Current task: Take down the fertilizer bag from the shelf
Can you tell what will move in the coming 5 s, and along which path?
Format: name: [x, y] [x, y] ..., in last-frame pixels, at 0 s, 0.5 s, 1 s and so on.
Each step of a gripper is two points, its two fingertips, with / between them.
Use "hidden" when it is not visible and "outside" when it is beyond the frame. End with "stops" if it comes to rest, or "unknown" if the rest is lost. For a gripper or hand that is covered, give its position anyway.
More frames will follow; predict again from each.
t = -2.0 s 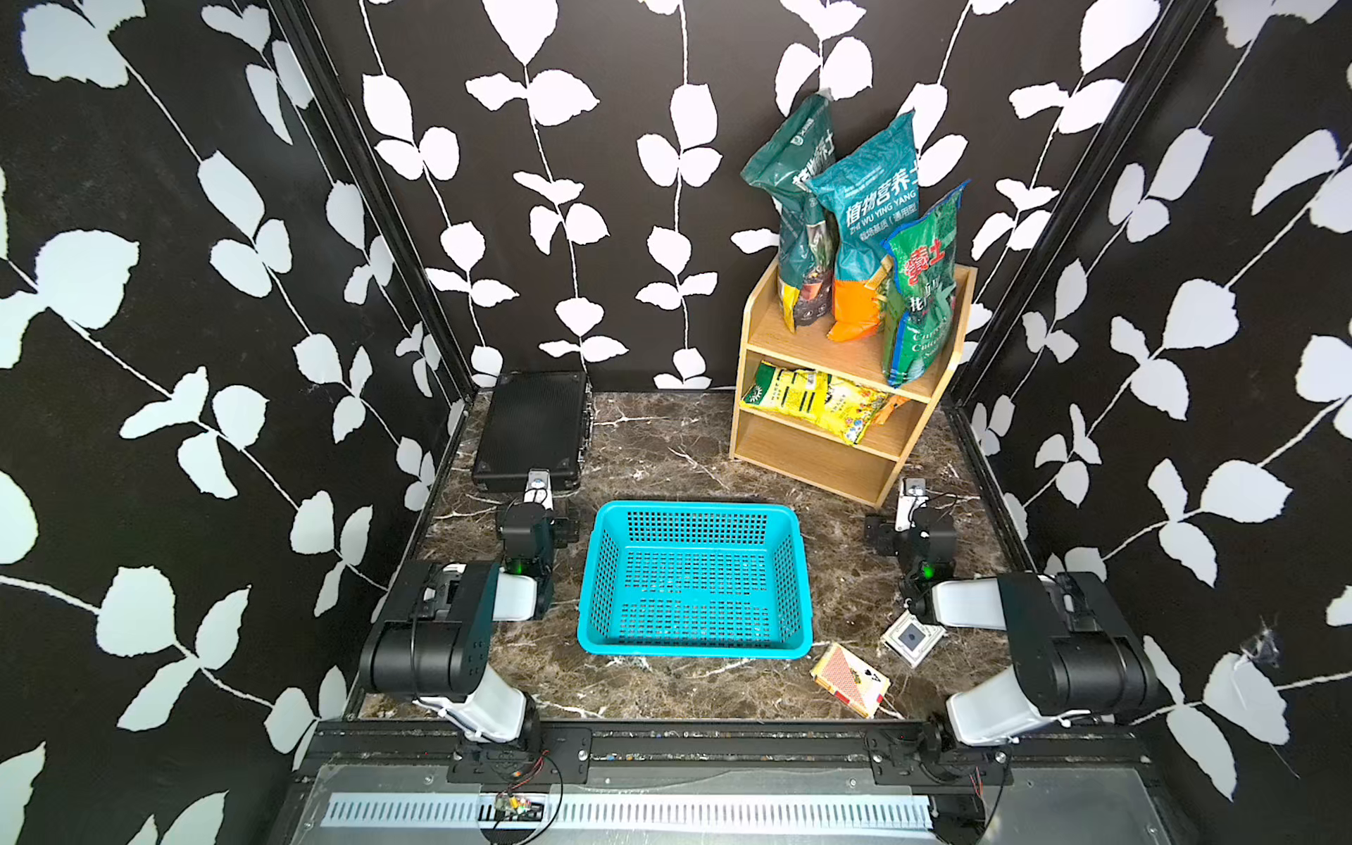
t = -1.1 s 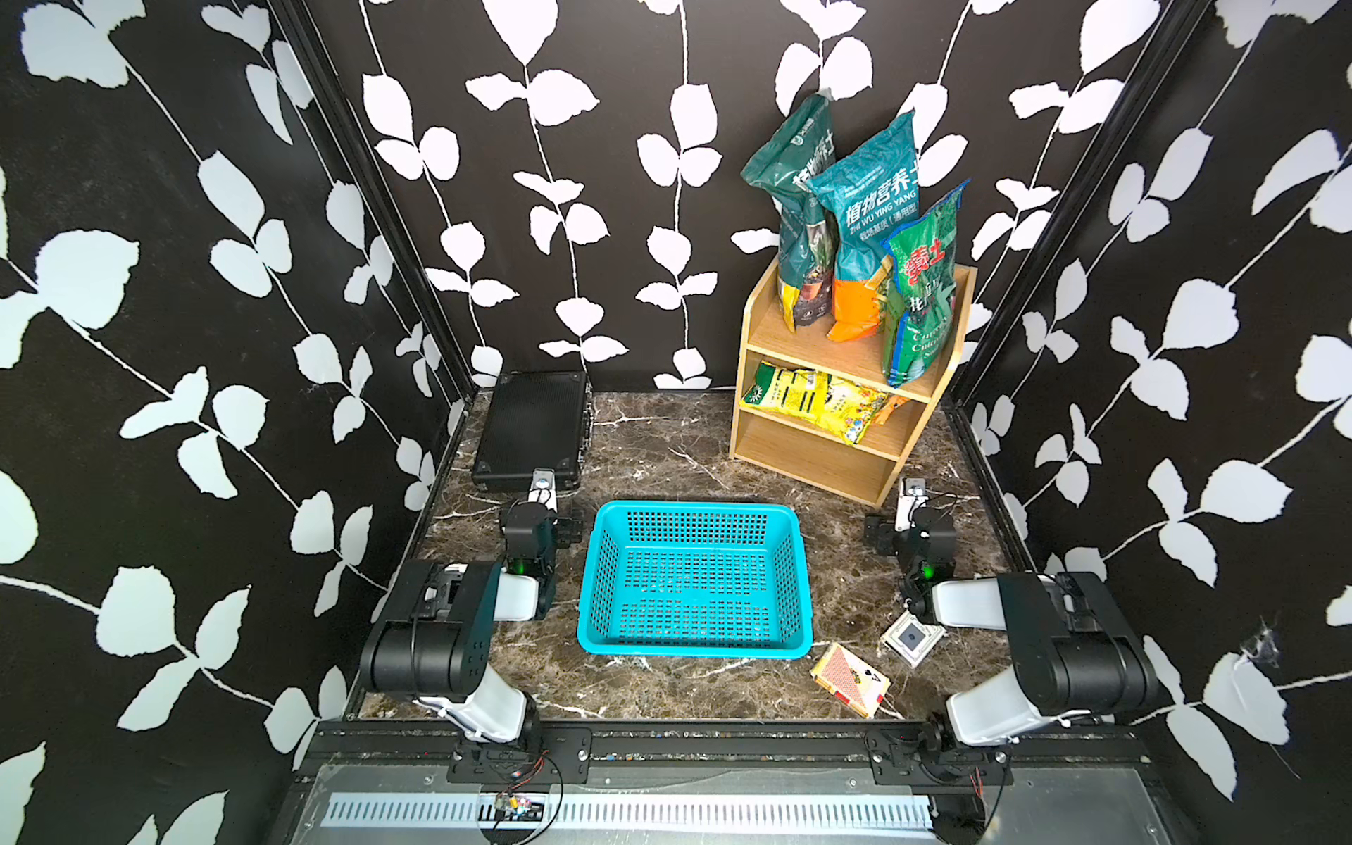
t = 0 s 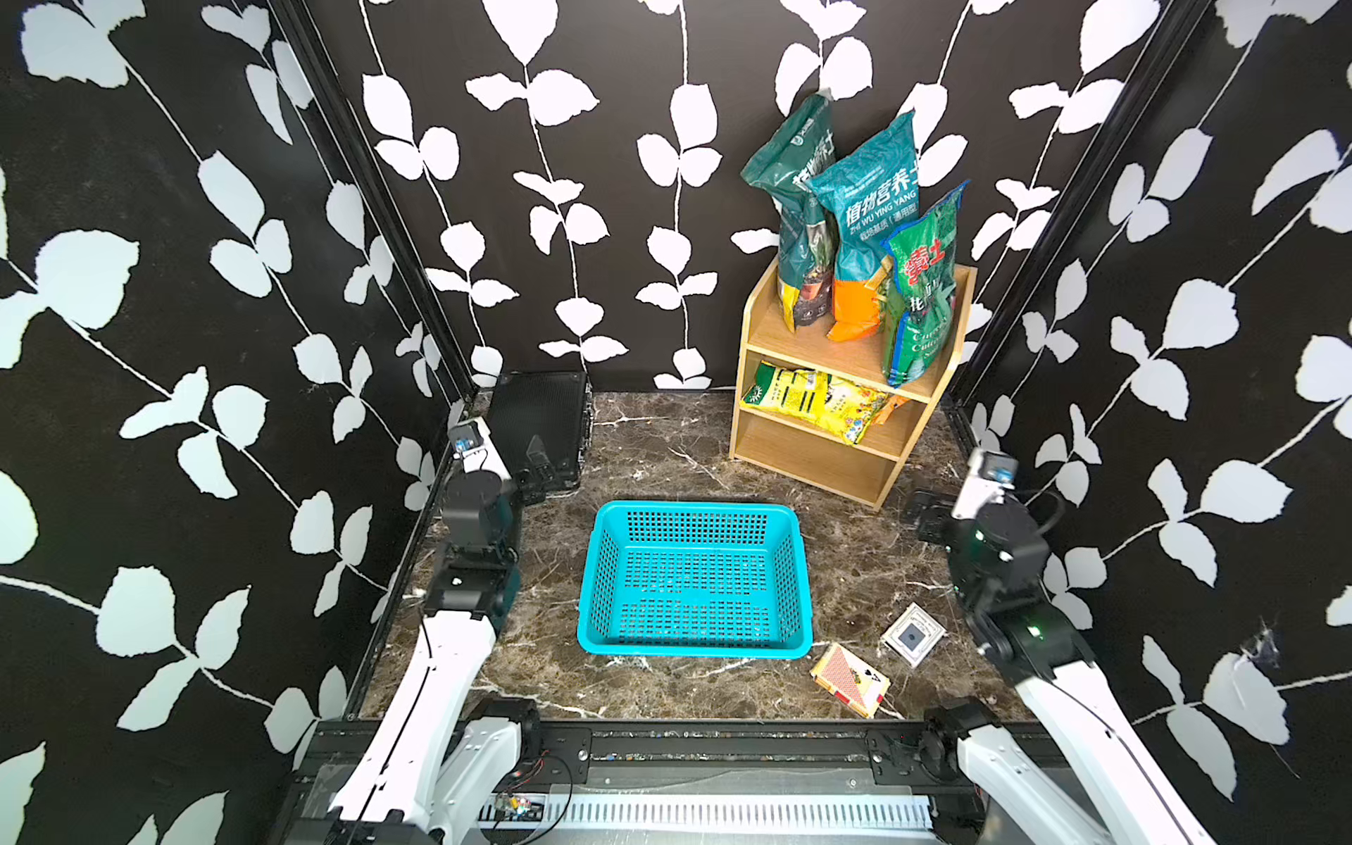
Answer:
green fertilizer bag with red lettering: [919, 287] [919, 287] [919, 287] [919, 288] [916, 291] [908, 303] [873, 353] [792, 431] [684, 496] [651, 509] [630, 522]
left gripper: [488, 431]/[539, 437] [477, 353]/[492, 365] [506, 385]/[520, 402] [556, 432]/[562, 447] [559, 439]/[567, 456] [565, 440]/[573, 456] [568, 443]/[576, 458] [566, 450]/[575, 465] stops
right gripper: [913, 484]/[963, 486] [932, 471]/[982, 475] [908, 328]/[970, 325] [877, 293]/[941, 293] [867, 285]/[934, 287] [879, 297]/[919, 299] [872, 361]/[893, 362] [794, 465]/[813, 458] [686, 525]/[703, 517] [653, 534]/[670, 526] [634, 549]/[651, 541]

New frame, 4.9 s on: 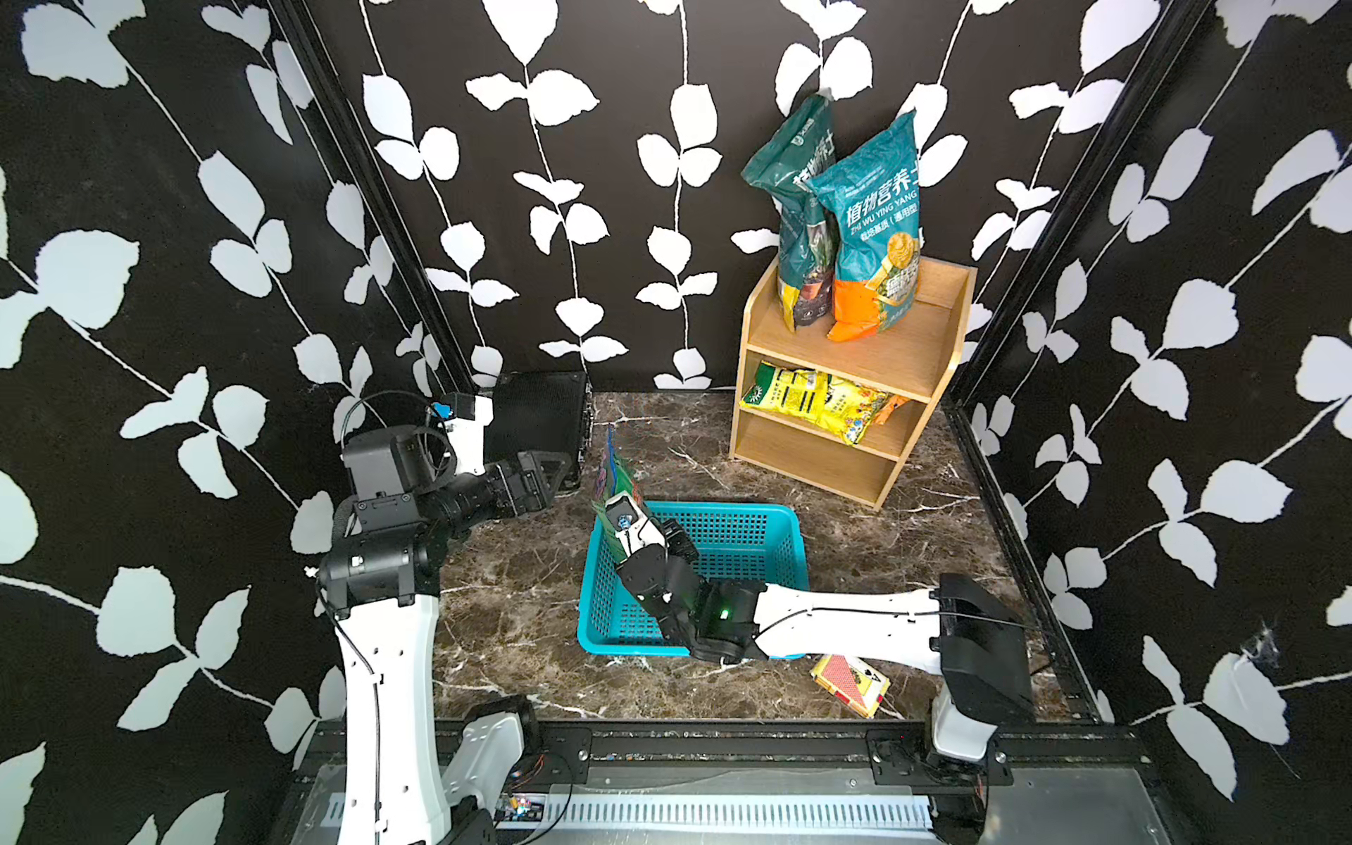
green fertilizer bag with red lettering: [632, 520] [621, 539] [617, 550] [608, 560] stops
right gripper: [636, 547]/[653, 539] [621, 562]/[638, 553] [599, 577]/[639, 559] [568, 585]/[636, 558] [556, 585]/[627, 560] [638, 494]/[712, 463] [815, 336]/[902, 338] [815, 302]/[896, 301] [823, 276]/[899, 279] [817, 271]/[894, 277] [843, 275]/[881, 280]

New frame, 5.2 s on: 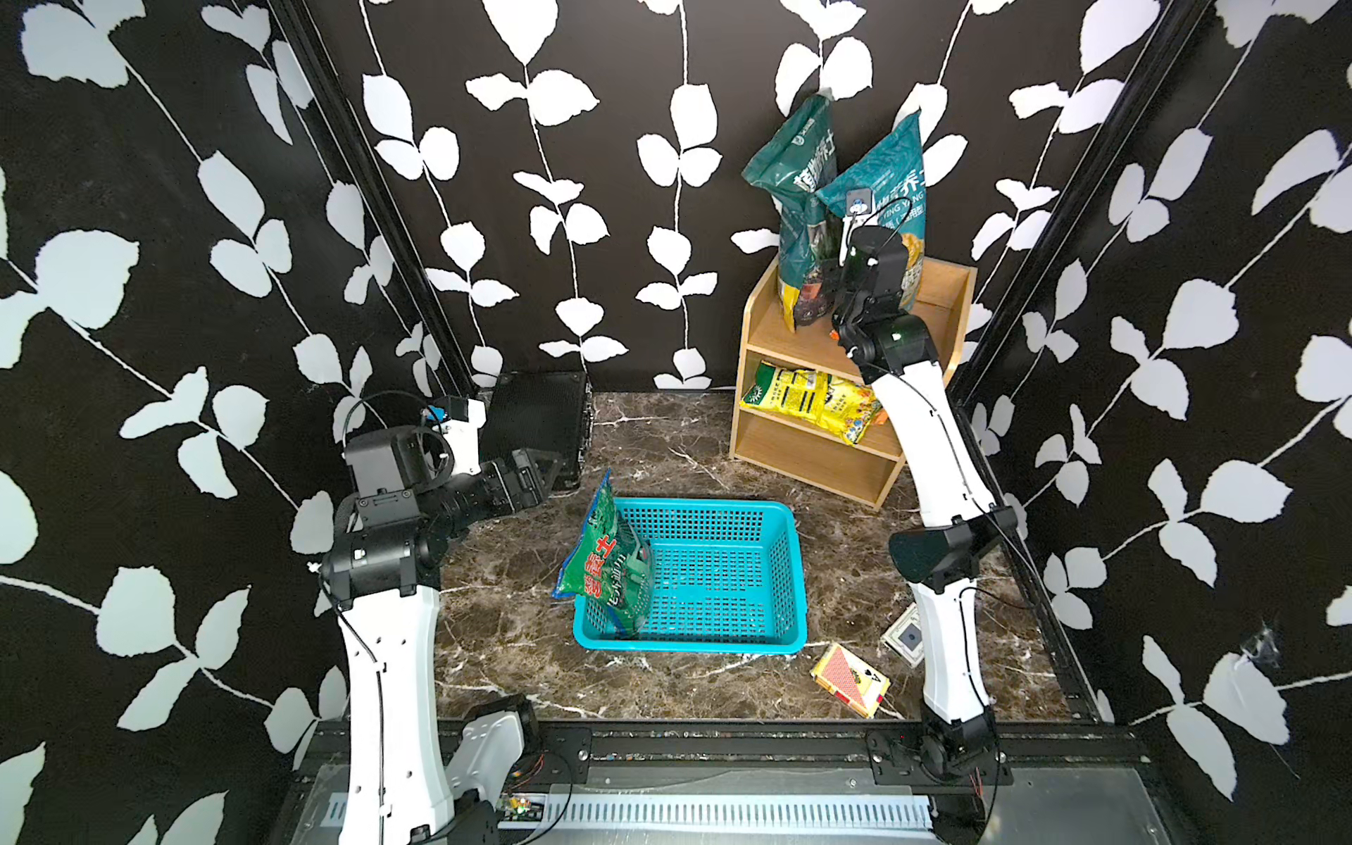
teal and orange fertilizer bag: [877, 230] [893, 266] [864, 320] [801, 379] [680, 442] [660, 465] [652, 488] [650, 500] [648, 513] [646, 527] [646, 528]
right gripper: [853, 277]/[877, 281] [875, 307]/[892, 310] [856, 362]/[873, 361] [808, 427]/[825, 421] [692, 492]/[709, 482] [669, 516]/[686, 506] [657, 537]/[674, 526] [654, 551]/[671, 541] [647, 568]/[678, 554] [628, 583]/[691, 558] [604, 575]/[680, 539]

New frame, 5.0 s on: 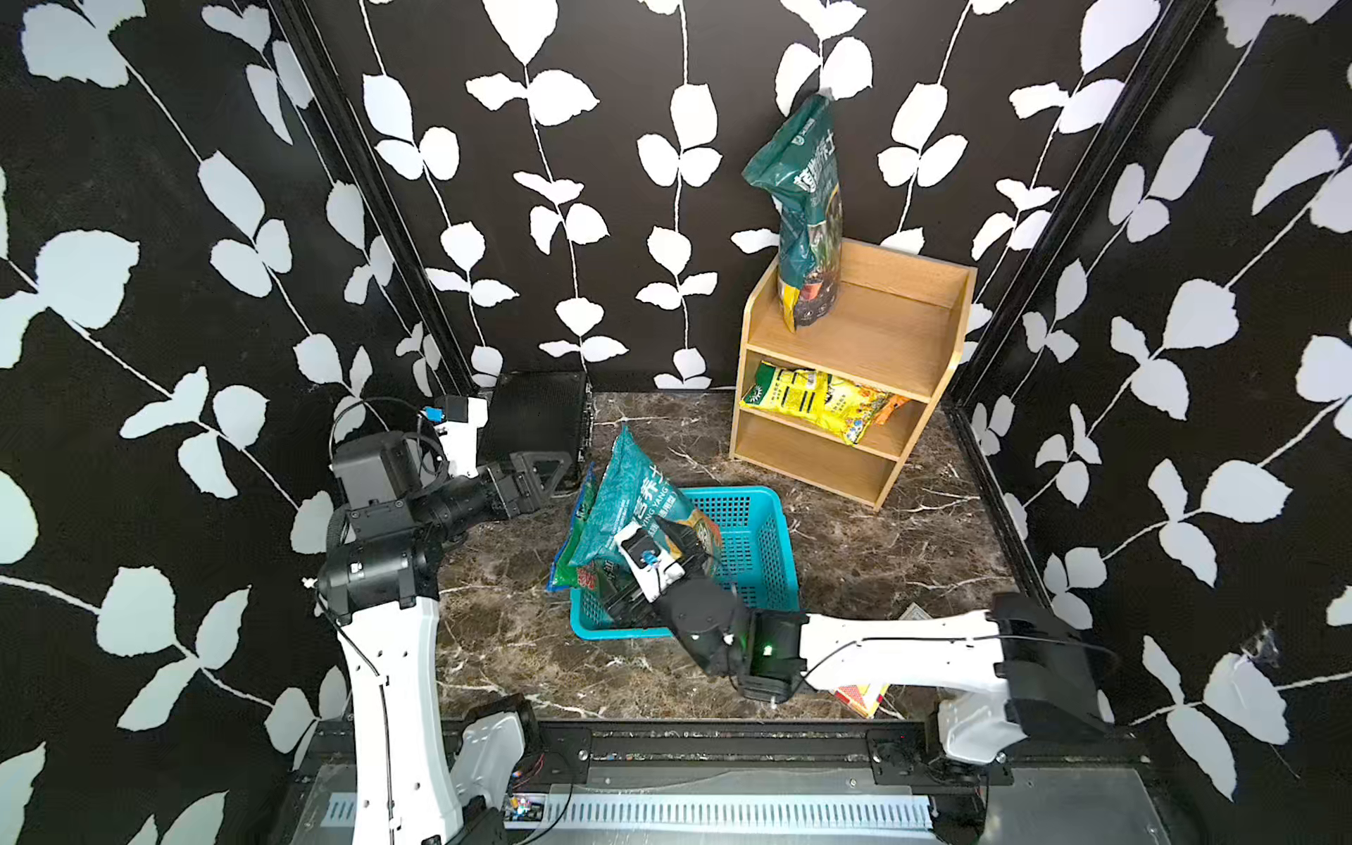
dark green fertilizer bag with yellow base: [801, 207] [801, 207] [801, 207] [801, 207] [801, 207] [801, 207] [804, 204] [806, 204] [807, 207] [794, 232] [792, 286]
right gripper: [604, 575]/[680, 539] [706, 478]/[785, 461] [761, 377]/[840, 371] [768, 287]/[845, 282] [757, 268]/[838, 249] [779, 263]/[846, 262] [789, 264]/[835, 264] [793, 267]/[825, 266] [796, 270]/[815, 268] [787, 297]/[804, 294] [805, 356]/[822, 350]

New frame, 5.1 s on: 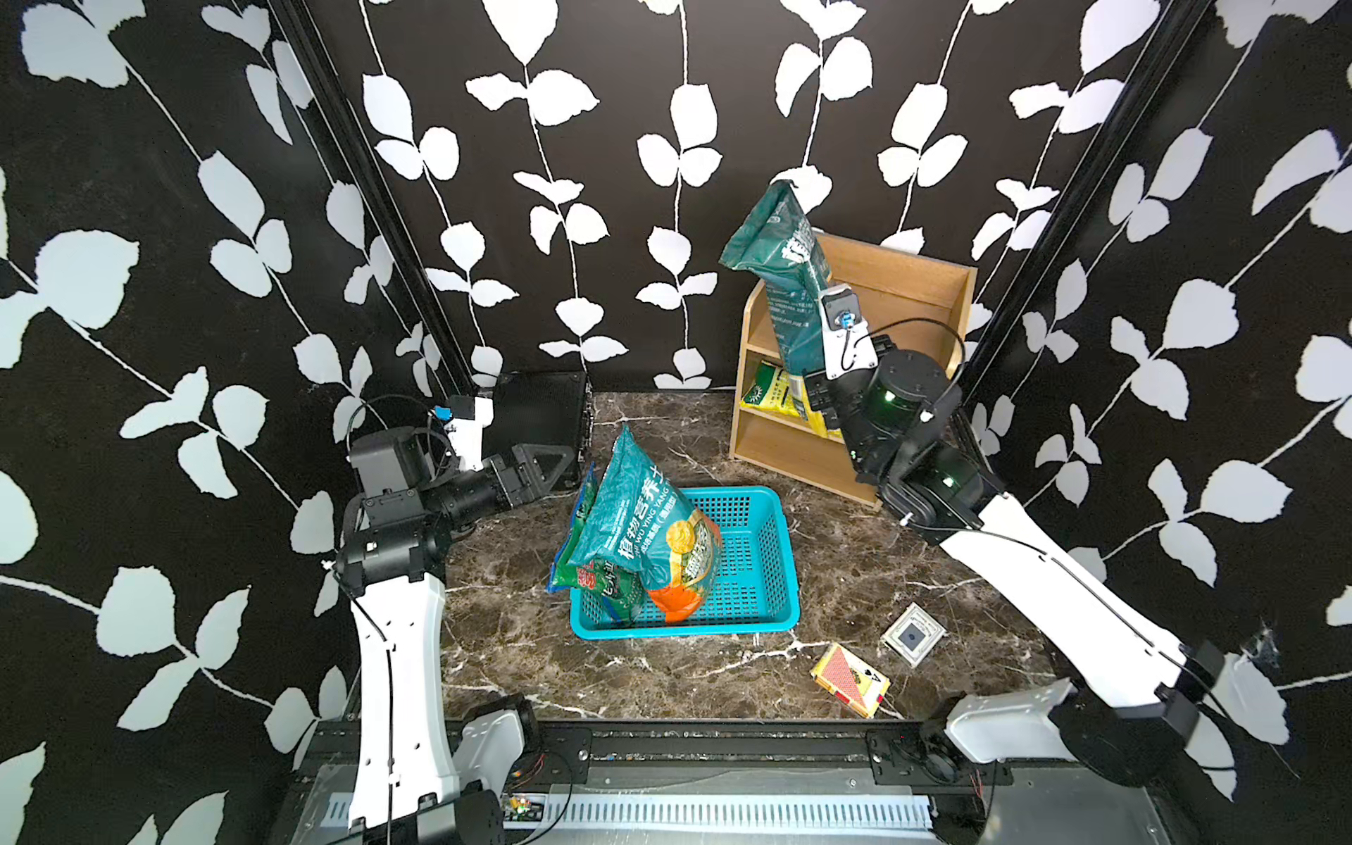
dark green fertilizer bag with yellow base: [792, 302] [746, 377] [707, 432] [690, 447] [686, 464] [683, 482] [690, 488] [700, 492] stops
right gripper: [813, 374]/[830, 368] [778, 437]/[792, 428] [743, 484]/[756, 473] [726, 498]/[739, 488] [721, 518]/[735, 507] [717, 541]/[731, 530] [714, 549]/[736, 531] [722, 549]/[757, 524] [747, 550]/[793, 522] [816, 529]/[863, 522] [802, 449]/[841, 451]

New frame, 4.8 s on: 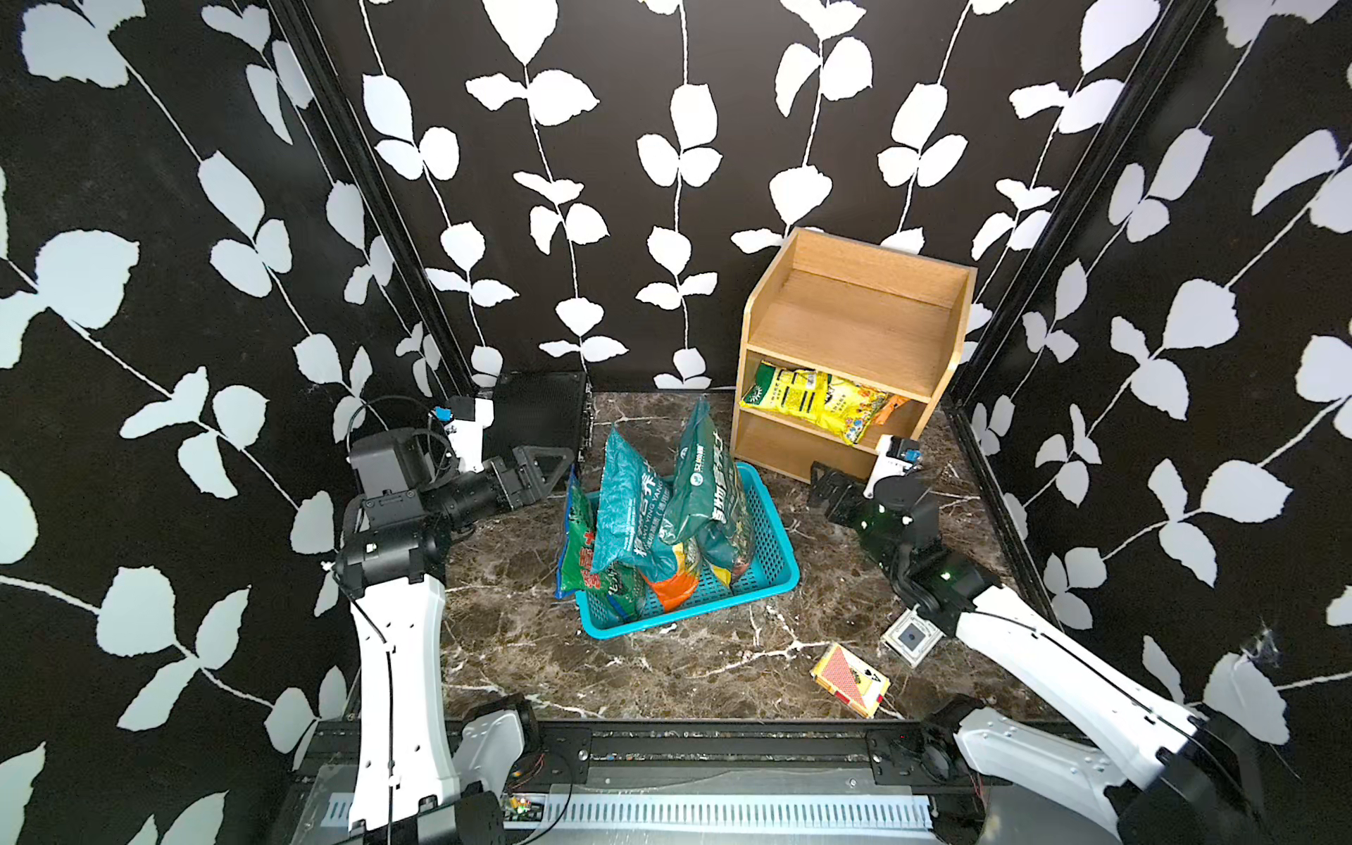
small yellow and green fertilizer packet: [807, 397] [807, 397] [807, 397] [807, 397] [807, 397] [807, 397] [807, 397] [803, 397] [785, 409] [780, 412] [783, 446]
right gripper: [813, 463]/[853, 471] [788, 433]/[826, 429] [805, 397]/[841, 395] [801, 397]/[837, 392] [803, 402]/[838, 395] [802, 414]/[833, 404] [797, 404]/[822, 392] [797, 409]/[809, 401] [782, 422]/[793, 417] [778, 435]/[788, 429] [782, 473]/[793, 466]

